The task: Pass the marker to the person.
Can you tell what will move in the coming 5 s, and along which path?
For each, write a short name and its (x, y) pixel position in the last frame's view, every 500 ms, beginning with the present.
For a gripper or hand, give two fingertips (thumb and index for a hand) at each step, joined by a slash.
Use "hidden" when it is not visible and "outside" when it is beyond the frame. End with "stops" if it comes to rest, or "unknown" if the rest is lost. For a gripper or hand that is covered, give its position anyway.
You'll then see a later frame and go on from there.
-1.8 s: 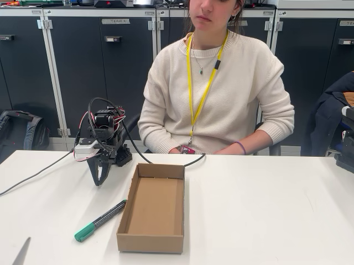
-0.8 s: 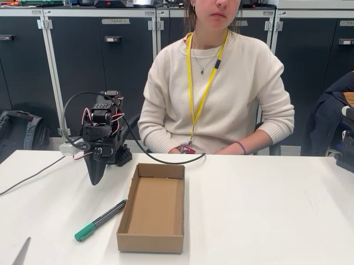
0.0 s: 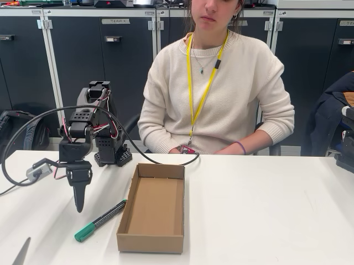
green-capped marker: (101, 220) (99, 219) (98, 218) (96, 217) (92, 215) (91, 214) (91, 214) (90, 213) (86, 208) (88, 221) (89, 232)
gripper: (78, 211)/(80, 214) (97, 219)/(100, 223) (105, 220)/(109, 224) (103, 213)/(107, 217) (104, 205)/(108, 209) (104, 199)/(108, 203) (104, 202)/(108, 206) (105, 207)/(107, 209) (102, 203)/(104, 205) (100, 196)/(103, 198) (98, 192)/(101, 193)

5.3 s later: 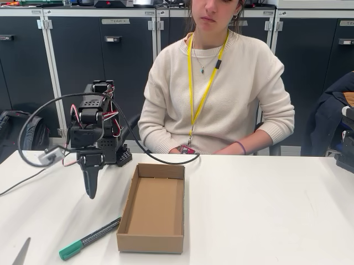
green-capped marker: (91, 238) (91, 238) (91, 238) (92, 240) (92, 240) (91, 240) (90, 241) (100, 212) (106, 203) (114, 202) (119, 197)
brown cardboard box: (154, 209) (154, 209) (154, 209) (154, 209) (154, 209) (154, 209) (155, 209) (164, 208) stops
hand (person's left) on the right: outside outside outside outside outside outside (275, 170)/(244, 191) (293, 178)/(246, 214) (293, 169)/(244, 205) (300, 171)/(250, 206) (303, 172)/(254, 207)
gripper: (90, 197)/(92, 200) (79, 216)/(81, 220) (78, 226)/(80, 230) (83, 231)/(85, 236) (82, 238)/(85, 244) (82, 246)/(84, 250) (82, 245)/(83, 247) (99, 211)/(101, 212) (109, 200)/(112, 200) (117, 197)/(120, 198) (124, 188)/(127, 188)

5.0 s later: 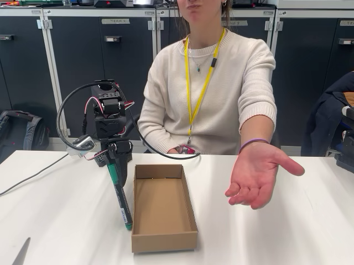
green-capped marker: (120, 197) (91, 205) (54, 209) (46, 208) (46, 208) (46, 208) (45, 208) (39, 208) (45, 195) (154, 154) (218, 157)
brown cardboard box: (163, 209) (160, 209) (159, 209) (159, 209) (159, 209) (159, 209) (155, 209) stops
hand (person's right) on the left: outside outside outside outside outside (197, 156)/(188, 169) (181, 203)/(158, 225) (173, 204)/(153, 231) (227, 122)/(232, 131) outside outside
hand (person's left) on the right: (303, 172)/(254, 207) (305, 175)/(257, 211) (304, 176)/(257, 212) (304, 176)/(257, 213) (305, 174)/(259, 211) (308, 170)/(261, 206) (303, 172)/(256, 210) (303, 166)/(258, 203) (299, 167)/(252, 204) (299, 166)/(251, 202) (291, 173)/(240, 207)
gripper: (124, 188)/(127, 188) (93, 198)/(93, 199) (92, 206)/(94, 209) (74, 199)/(73, 207) (41, 193)/(36, 201) (43, 195)/(53, 201) (44, 200)/(56, 204) (48, 202)/(52, 203) (58, 190)/(63, 191) (163, 154)/(169, 151) (211, 160)/(215, 157)

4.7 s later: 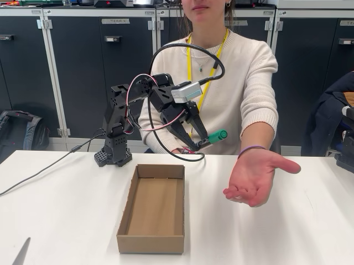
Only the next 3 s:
green-capped marker: (208, 141) (226, 171) (229, 184) (229, 186) (229, 186) (232, 170) (238, 112)
hand (person's left) on the right: (300, 169)/(251, 204) (283, 177)/(231, 209) (287, 176)/(234, 208) (285, 178)/(234, 211) (285, 178)/(235, 210) (279, 160)/(238, 183) (256, 95)/(240, 97)
gripper: (197, 151)/(202, 148) (215, 176)/(220, 173) (218, 185)/(226, 180) (208, 192)/(221, 184) (134, 185)/(148, 180) stops

